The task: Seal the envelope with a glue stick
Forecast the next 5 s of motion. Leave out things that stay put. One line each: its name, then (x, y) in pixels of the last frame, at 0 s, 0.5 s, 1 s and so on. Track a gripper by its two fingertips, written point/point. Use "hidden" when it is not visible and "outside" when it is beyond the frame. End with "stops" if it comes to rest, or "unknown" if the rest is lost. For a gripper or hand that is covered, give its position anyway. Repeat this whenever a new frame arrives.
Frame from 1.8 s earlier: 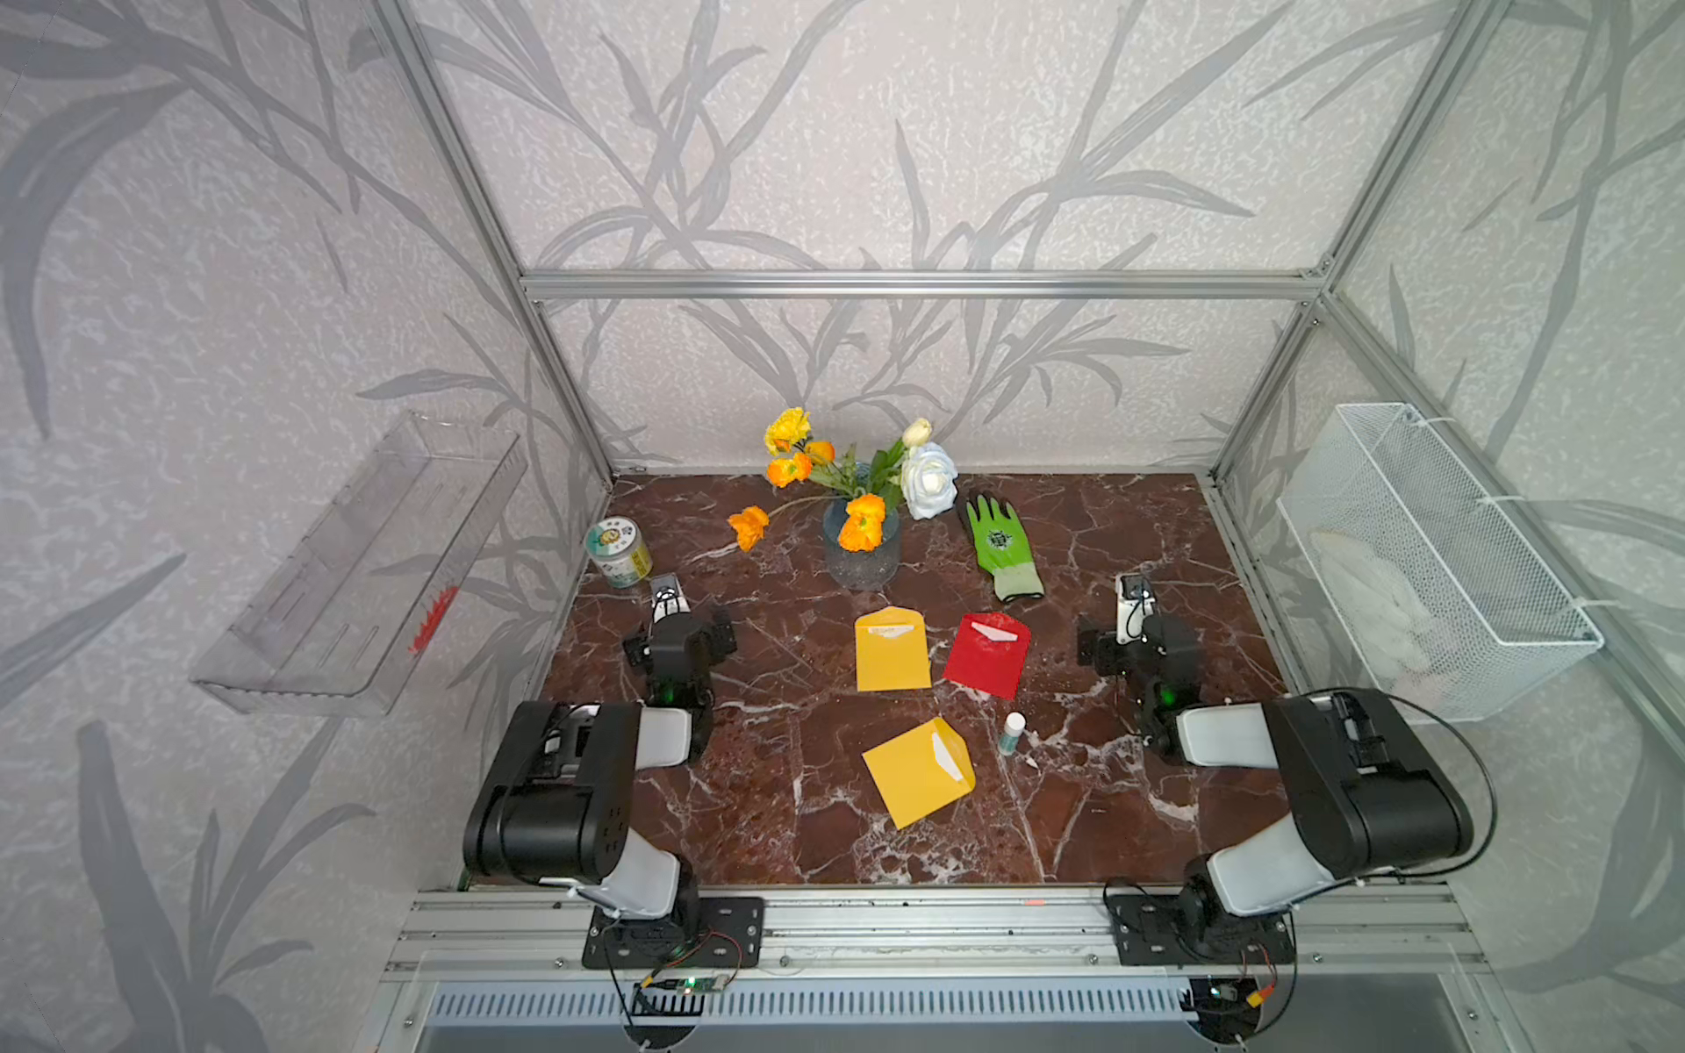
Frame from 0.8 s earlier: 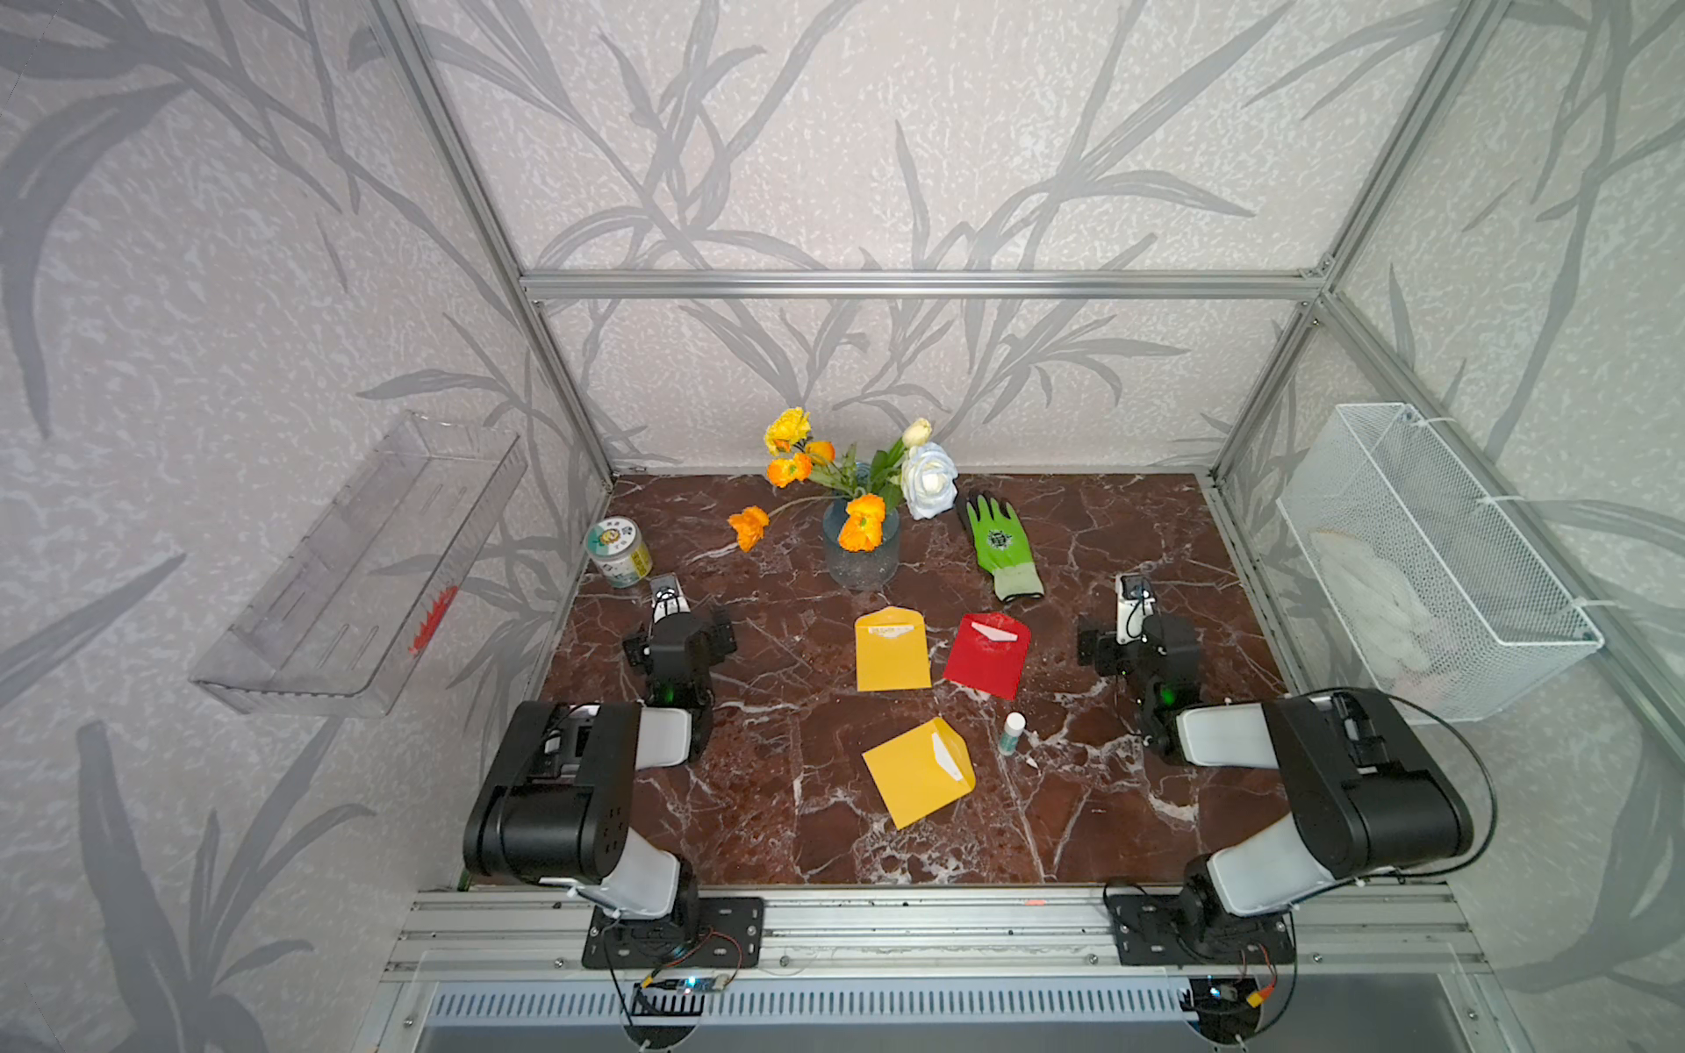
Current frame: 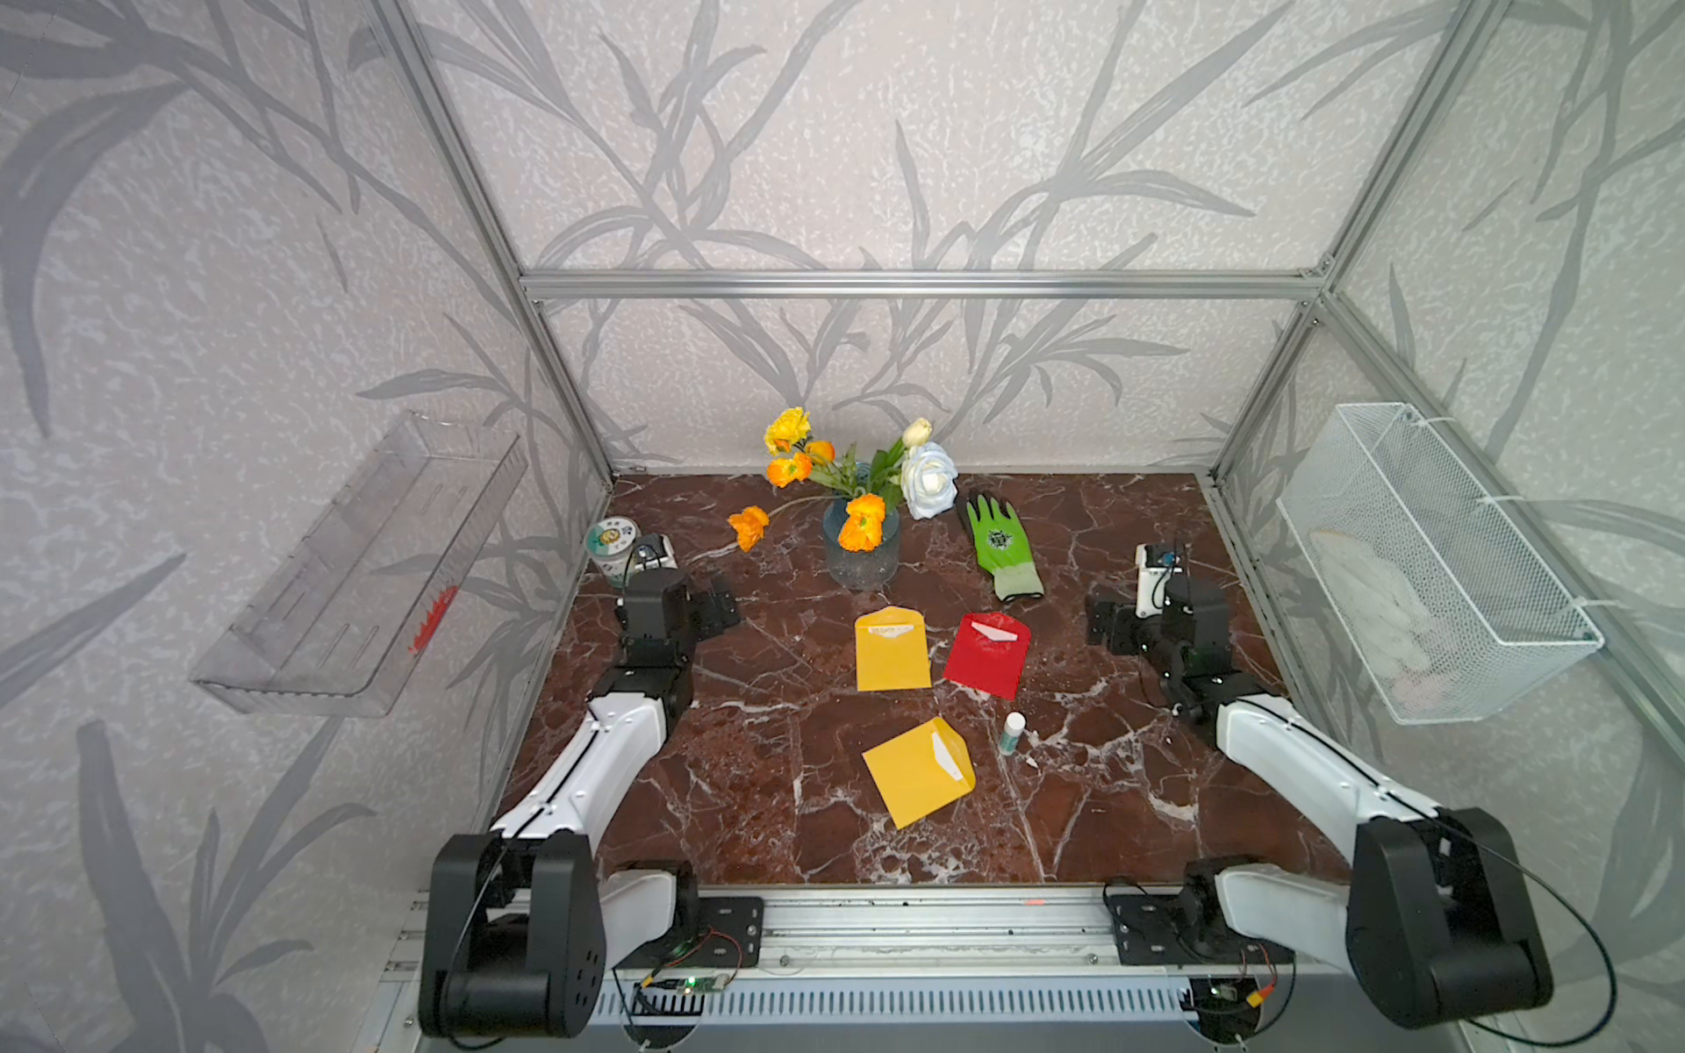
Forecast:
white glue stick cap: (1014, 721) (1014, 721) hidden (1014, 721) (1014, 721) (997, 737) (981, 752) (986, 757) (1007, 756) (1019, 756) hidden
left gripper: (737, 616)/(727, 590) (771, 669)/(763, 629) (782, 700)/(774, 661) (800, 708)/(795, 669) (816, 713)/(814, 674) (846, 702)/(852, 664) (875, 691)/(890, 654) (886, 690)/(906, 654) stops
right gripper: (1087, 637)/(1090, 600) (1043, 690)/(1040, 653) (1001, 766)/(998, 724) (1003, 771)/(1003, 732) (1001, 756)/(1006, 734) (992, 745)/(994, 728) (983, 734)/(982, 721) (986, 734)/(987, 723) (997, 741)/(1004, 730) (1002, 750)/(1013, 741) (1002, 756)/(1012, 747)

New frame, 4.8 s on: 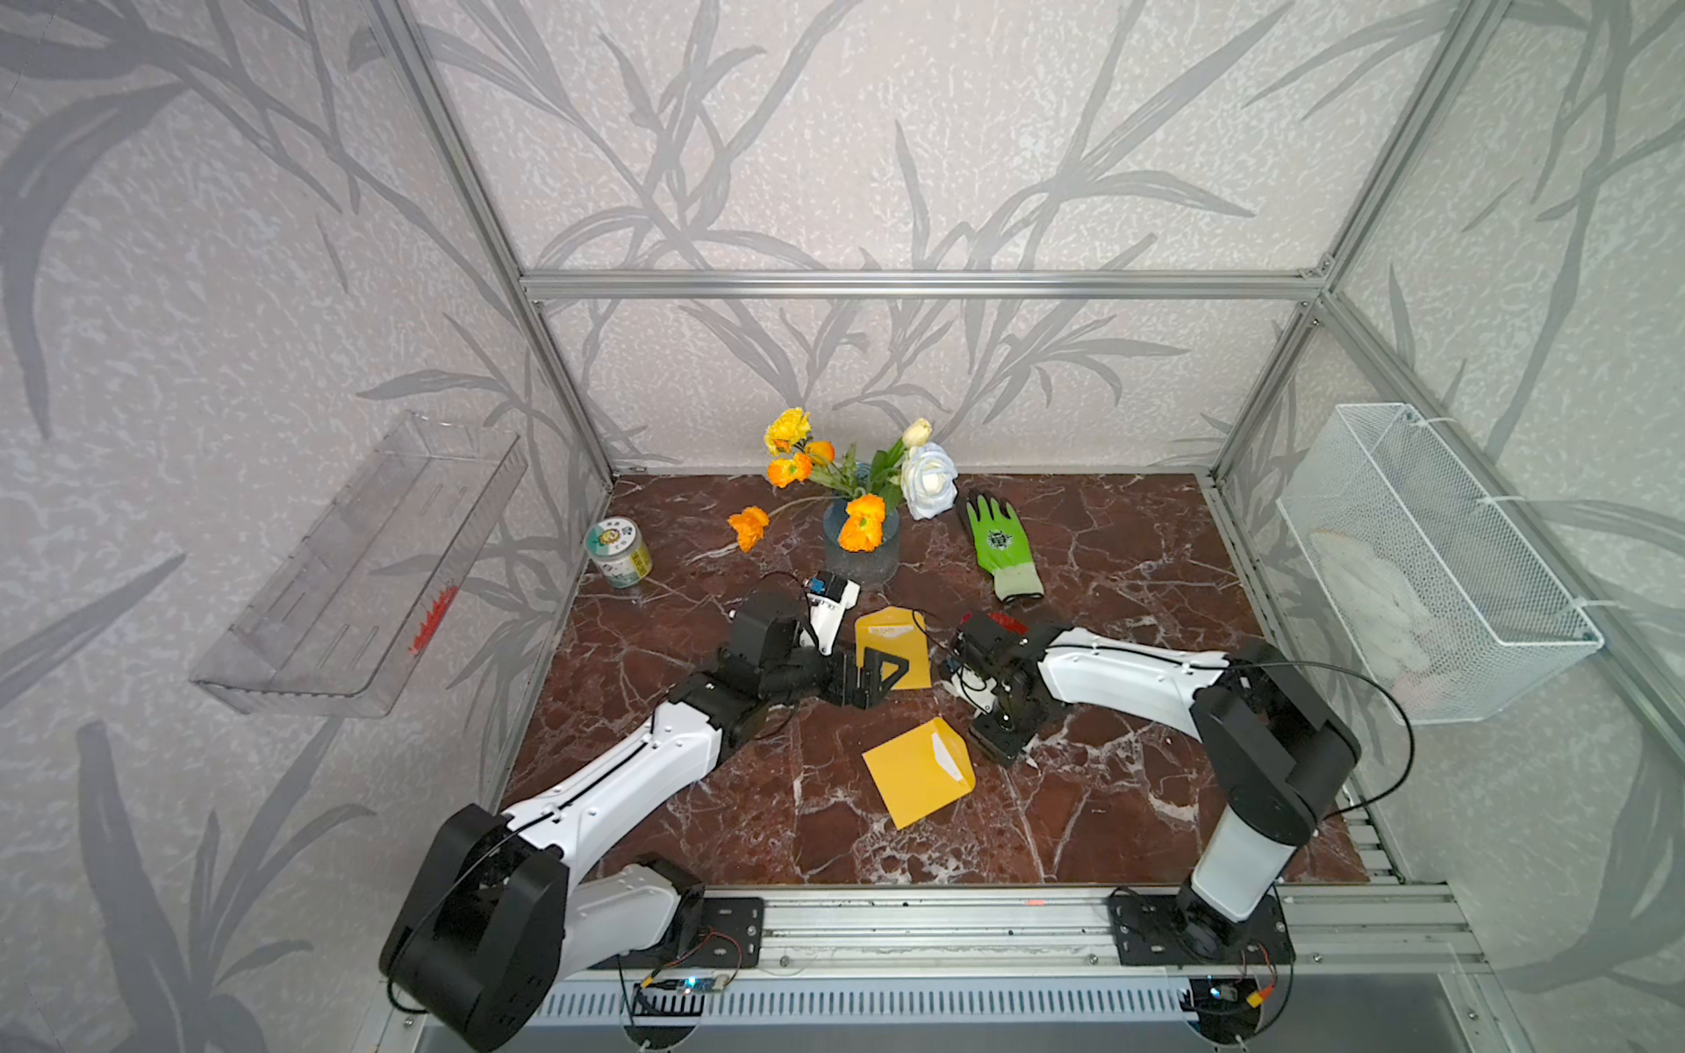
green and white glue stick: hidden hidden hidden (1003, 724) (1005, 726) (1007, 728) (1007, 721) (1000, 682) (996, 650) stops
white glue stick cap: hidden hidden hidden (985, 713) (987, 722) (988, 730) (989, 730) (985, 693) (982, 664) stops
left gripper: (882, 700)/(908, 663) (873, 702)/(898, 663) (864, 704)/(887, 662) (856, 706)/(877, 661) (866, 710)/(890, 669) (876, 715)/(903, 678) (892, 718)/(921, 685) (927, 716)/(956, 689) (959, 710)/(987, 689) (974, 694)/(998, 675) (981, 689)/(1004, 673)
right gripper: (1001, 758)/(1011, 750) (1004, 752)/(1014, 742) (1008, 746)/(1016, 734) (1011, 740)/(1019, 727) (1016, 736)/(1018, 723) (1020, 732)/(1017, 719) (1023, 721)/(1015, 708) (1016, 679)/(1008, 665) (1011, 645)/(1003, 632) stops

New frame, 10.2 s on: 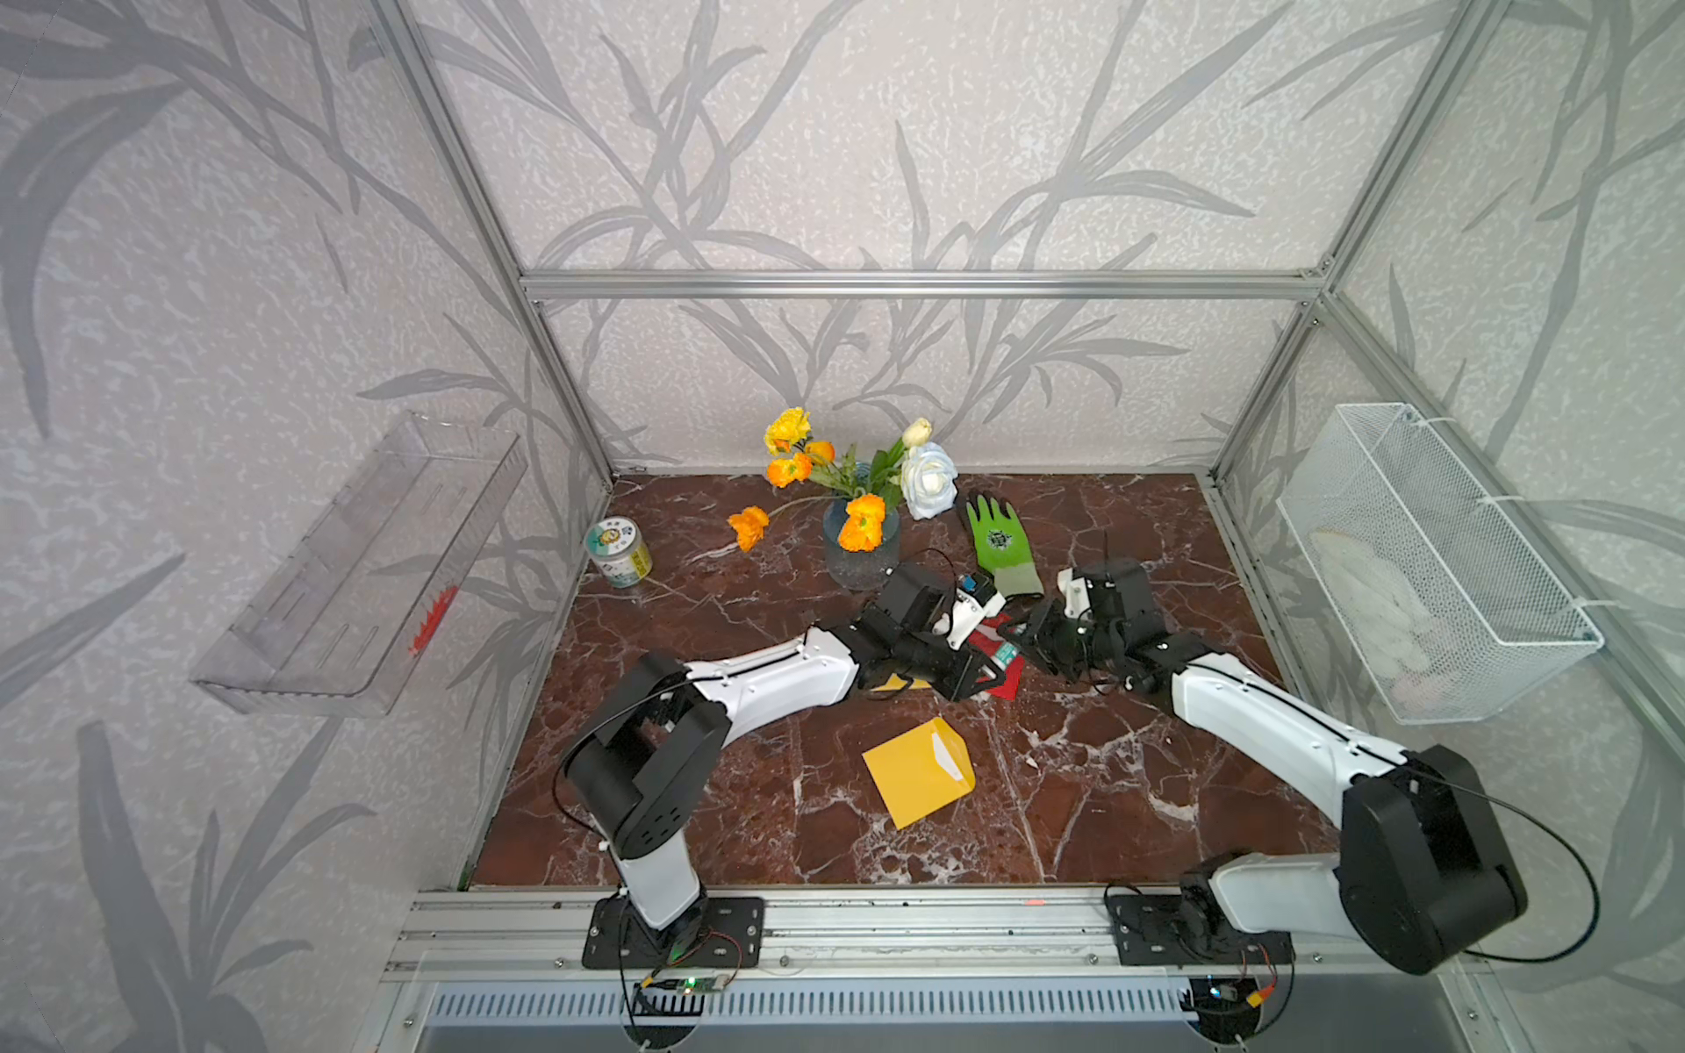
green and white glue stick: (1008, 650) (1006, 650) (1056, 642) (1044, 647) (1035, 651) (1035, 653) (1033, 655) (1028, 660) (1023, 648) (1068, 632) (1078, 638)
white glue stick cap: (993, 669) (990, 666) (1040, 655) (1028, 661) (1018, 667) (1015, 669) (1012, 671) (1009, 673) (1004, 663) hidden hidden
right gripper: (1021, 645)/(1014, 632) (1021, 648)/(1014, 634) (1071, 640)/(1064, 627) (1058, 644)/(1050, 631) (1048, 648)/(1040, 634) (1048, 648)/(1040, 634) (1046, 652)/(1038, 639) (1043, 657)/(1035, 644) (1038, 645)/(1030, 632) (1084, 630)/(1076, 617) (1094, 636)/(1086, 623)

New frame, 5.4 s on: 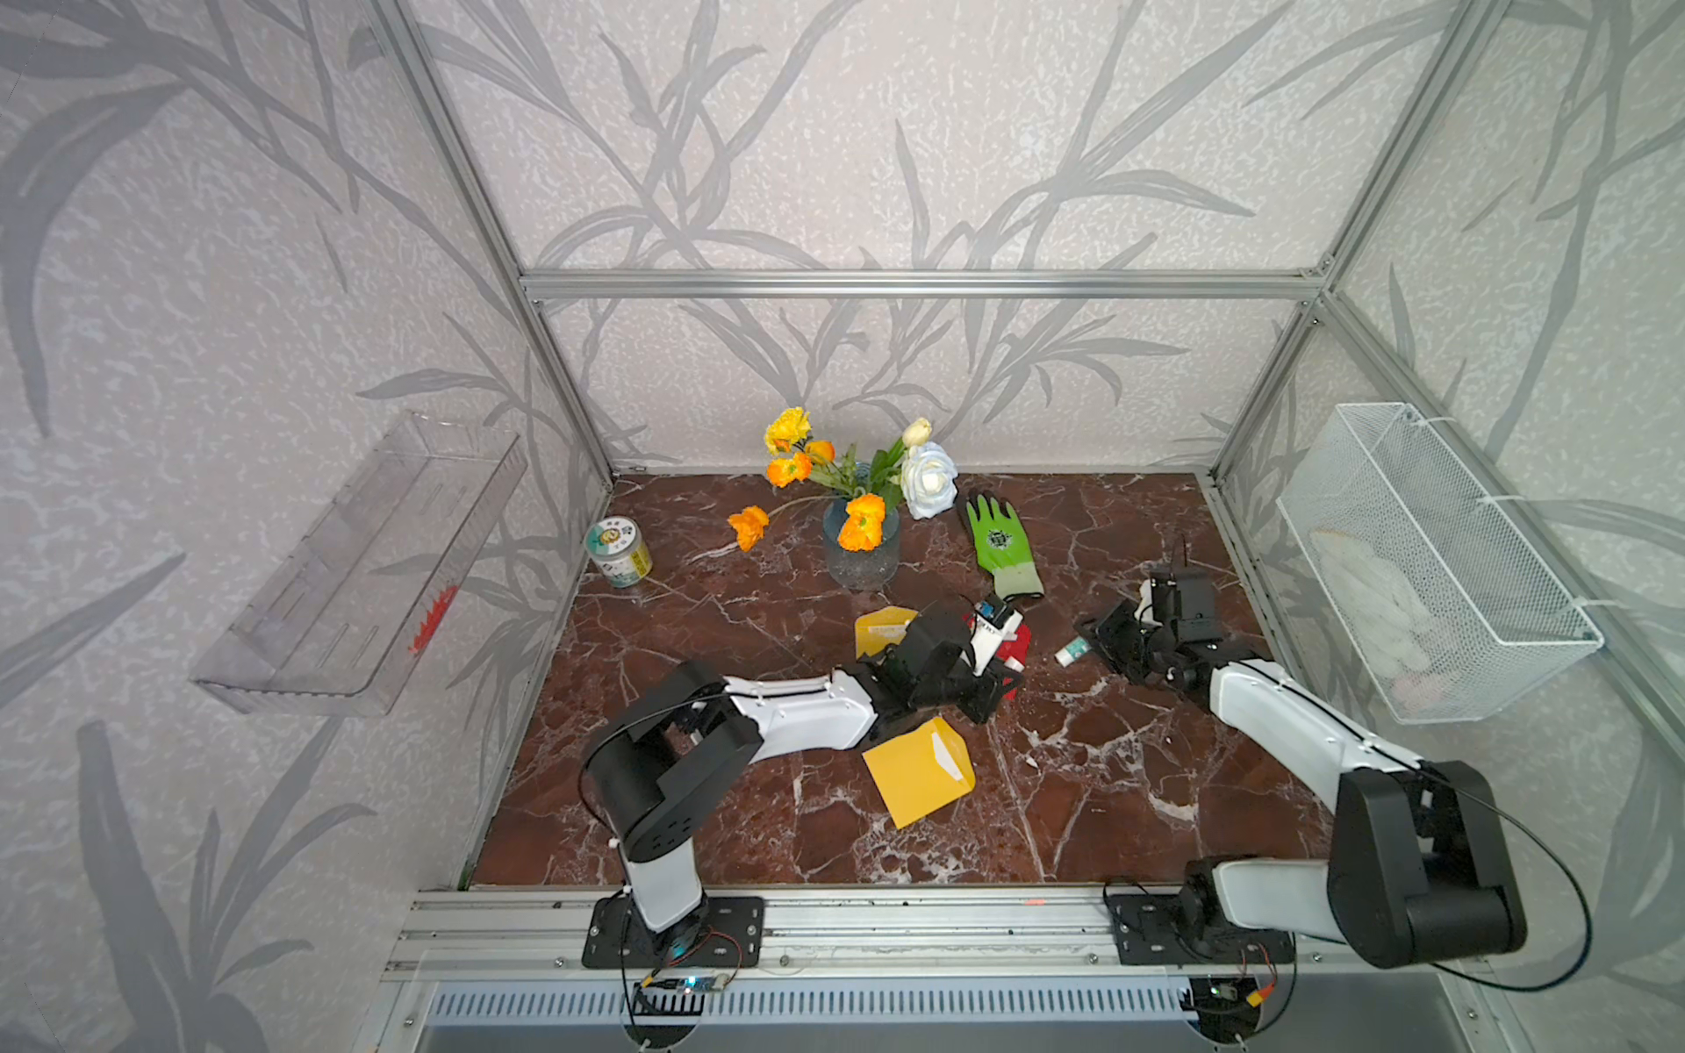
green and white glue stick: (1077, 648) (1095, 658) (1094, 660) (1095, 664) (1095, 669) (1083, 668) (1062, 657) (1052, 652) (1046, 652) (1039, 650) (1032, 648)
left gripper: (1001, 700)/(1016, 682) (1029, 763)/(1037, 745) (1029, 762)/(1039, 744) (1031, 766)/(1048, 739) (1033, 774)/(1058, 736) (1044, 750)/(1064, 713) (1042, 719)/(1065, 683) (1031, 711)/(1057, 672) (1024, 710)/(1050, 671) (1020, 705)/(1046, 671) (1015, 700)/(1042, 671)
right gripper: (1093, 645)/(1085, 632) (1114, 655)/(1106, 642) (1112, 659)/(1104, 645) (1114, 664)/(1106, 650) (1114, 667)/(1106, 653) (1099, 664)/(1092, 651) (1074, 654)/(1066, 641) (1062, 653)/(1054, 639) (1057, 652)/(1049, 637) (1051, 647)/(1042, 631) (1045, 642)/(1035, 626)

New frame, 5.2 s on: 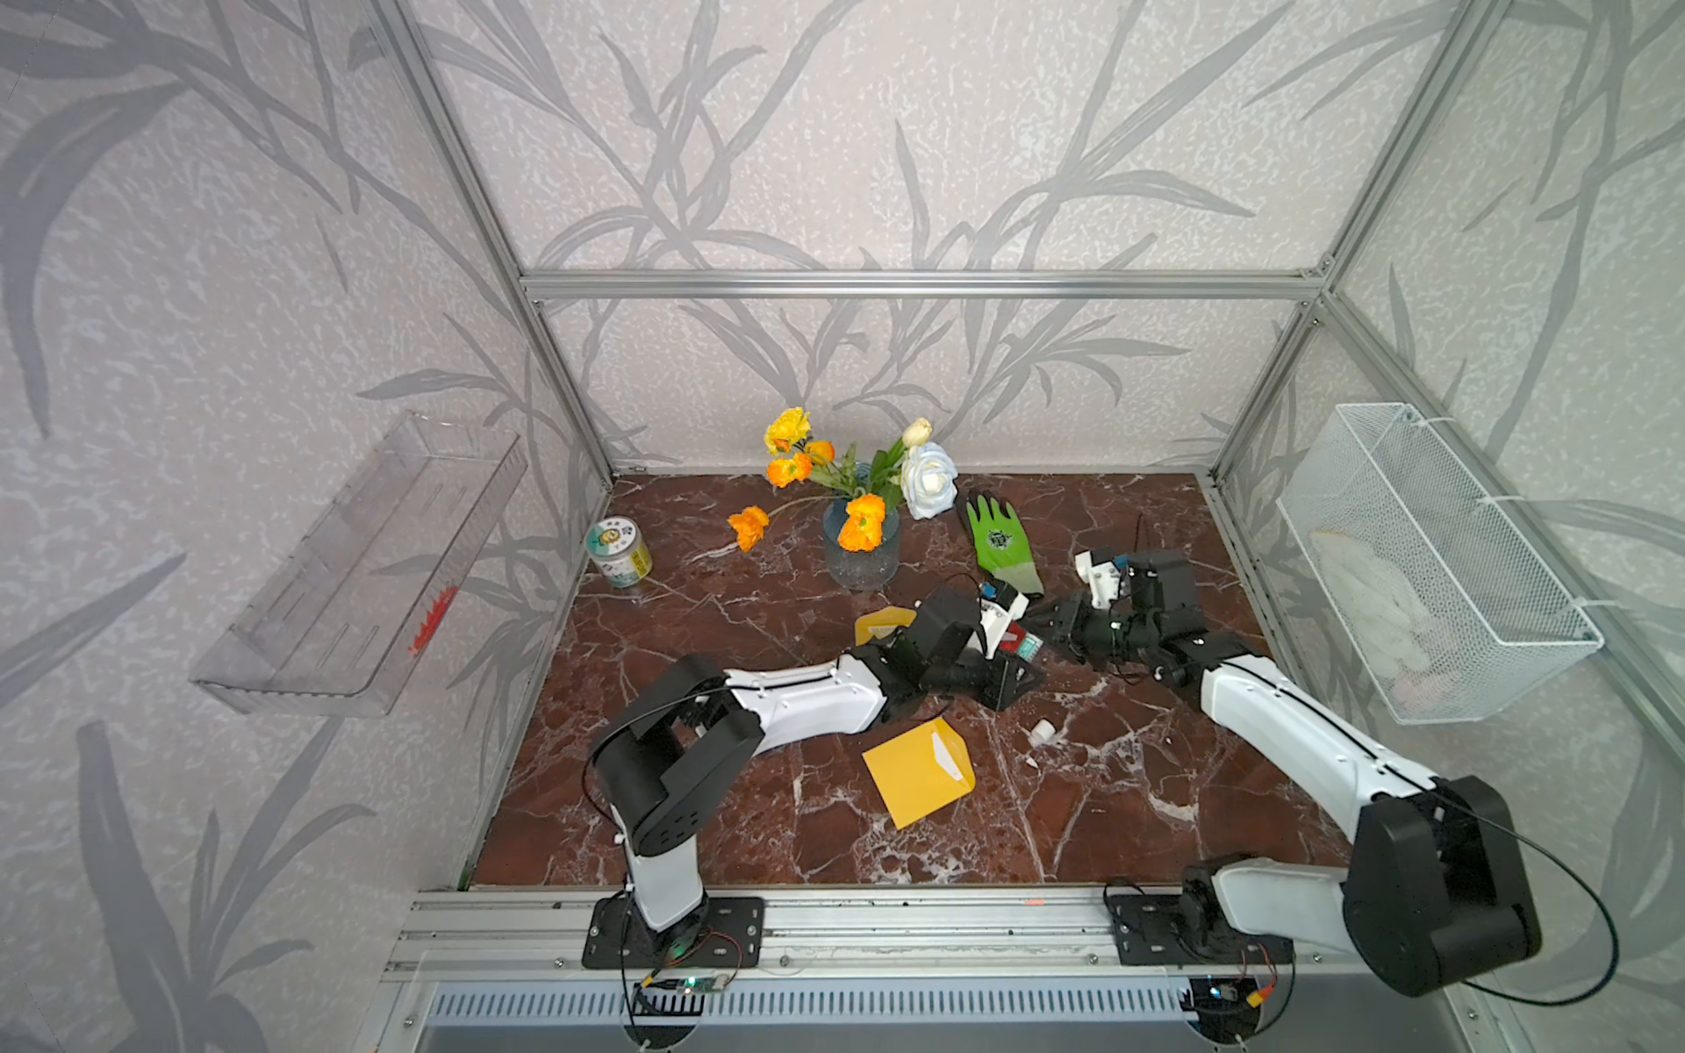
white glue stick cap: (1043, 732) (1040, 729) (1038, 727) (1033, 724) (1022, 713) stops

